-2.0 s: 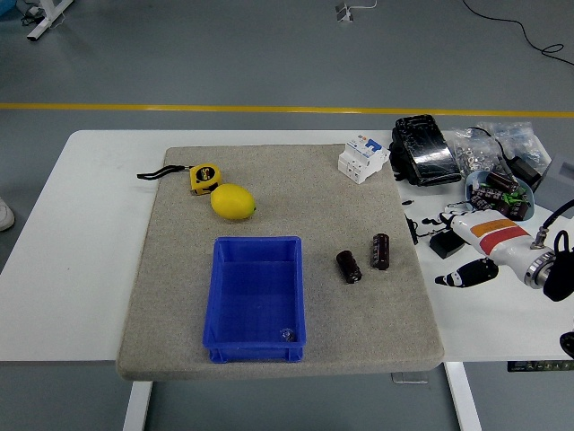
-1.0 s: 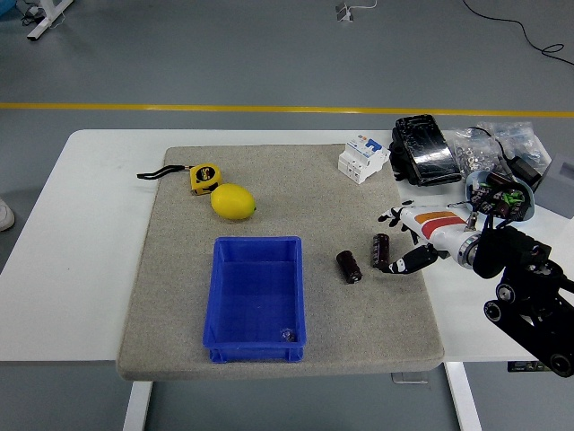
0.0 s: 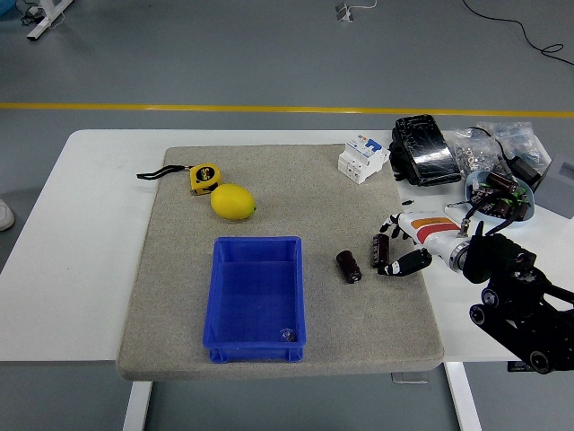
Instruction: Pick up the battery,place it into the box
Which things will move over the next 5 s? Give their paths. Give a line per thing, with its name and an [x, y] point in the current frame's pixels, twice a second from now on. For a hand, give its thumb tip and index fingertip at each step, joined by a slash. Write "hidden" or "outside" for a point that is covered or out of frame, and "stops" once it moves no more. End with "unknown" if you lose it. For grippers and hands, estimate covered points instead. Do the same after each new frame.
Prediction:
long black cylindrical battery: [380, 251] [378, 252] [383, 257] [361, 234] [288, 251] [263, 289] [265, 308] stops
white and black robot hand: [378, 271]/[380, 231] [375, 275]/[379, 235] [377, 274]/[387, 239] [355, 252]/[366, 215] [285, 273]/[289, 229] [265, 298]/[250, 244] [288, 297]/[260, 232] [342, 291]/[320, 235] [358, 292]/[339, 240] [357, 289]/[344, 244] [355, 287]/[352, 253]

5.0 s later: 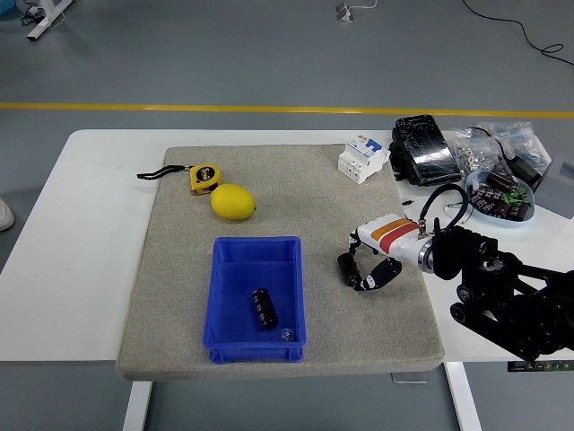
short black cylindrical battery: [350, 269] [348, 271] [352, 266] [350, 263] [350, 260] [326, 245] [279, 250] [261, 271] [242, 293] [239, 293] [249, 267]
white and black robot hand: [355, 287]/[352, 253] [353, 287]/[352, 256] [356, 280]/[357, 249] [353, 277]/[354, 246] [352, 272]/[353, 242] [330, 261]/[328, 228] [284, 268]/[280, 231] [269, 287]/[256, 247] [270, 282]/[251, 227] [296, 247]/[285, 187] [329, 211]/[340, 155]

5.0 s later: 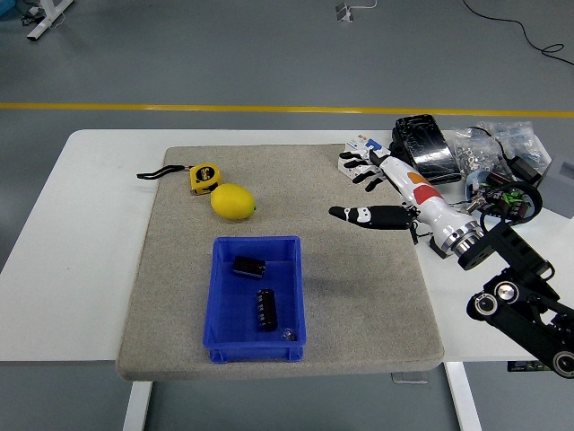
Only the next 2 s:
short black cylindrical battery: [249, 267] [243, 283] [244, 280] [246, 273] [242, 286]
white and black robot hand: [329, 211]/[340, 155] [430, 167]/[401, 151] [444, 180]/[420, 182] [448, 188]/[426, 189] [448, 189]/[426, 191]

